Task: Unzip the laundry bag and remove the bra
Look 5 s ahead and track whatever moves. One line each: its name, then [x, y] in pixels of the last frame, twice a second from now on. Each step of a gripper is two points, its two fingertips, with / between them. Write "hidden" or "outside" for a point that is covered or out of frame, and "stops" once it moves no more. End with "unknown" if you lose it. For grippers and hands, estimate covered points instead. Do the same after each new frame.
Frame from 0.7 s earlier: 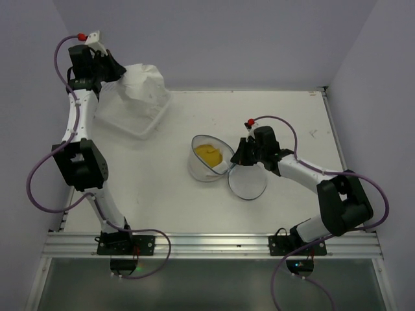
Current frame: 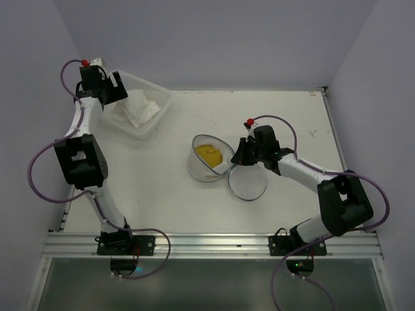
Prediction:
yellow bra: [209, 156] [206, 157] [205, 158] hidden hidden [207, 143] [163, 108] [142, 104] [143, 116] stops
robot's left gripper: [109, 99]/[127, 93] [196, 120]/[212, 123] [205, 146]/[217, 150] [197, 160]/[211, 165] [209, 162]/[209, 162] [217, 139]/[218, 139] [146, 74]/[146, 74] [137, 115]/[148, 112] [140, 95]/[161, 91] [177, 164]/[193, 163] [182, 171]/[191, 170]
robot's right gripper: [232, 160]/[233, 160] [229, 156]/[229, 156] [226, 156]/[227, 156] [227, 160]/[228, 160] [228, 160]/[229, 160] [229, 160]/[230, 160] [231, 164]/[232, 164] [228, 158]/[229, 158] [224, 149]/[236, 147] [257, 169]/[269, 176] [251, 176]/[262, 185]

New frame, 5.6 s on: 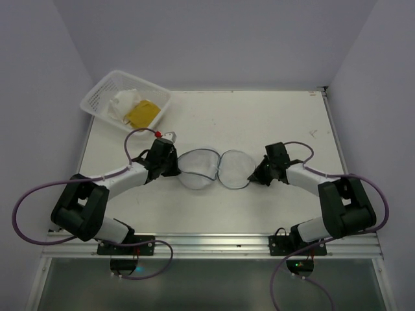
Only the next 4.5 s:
round white mesh laundry bag: [216, 169] [223, 158] [226, 161] [224, 171] [219, 172] [221, 170] stops
robot's left gripper: [180, 170]/[181, 170] [197, 152]/[197, 152] [211, 161]/[211, 161] [209, 171]/[209, 171] [187, 174]/[198, 172] [158, 170]/[175, 165] [139, 133]/[162, 127] [77, 112]/[109, 103] [28, 129]/[63, 114] [29, 135]/[64, 120]
robot's right gripper: [249, 179]/[250, 179] [250, 153]/[250, 153] [228, 159]/[228, 159] [210, 178]/[211, 178] [205, 182]/[206, 182] [197, 183]/[206, 176] [214, 136]/[233, 130] [298, 109]/[329, 111] [326, 122]/[360, 125] [330, 123]/[364, 126]

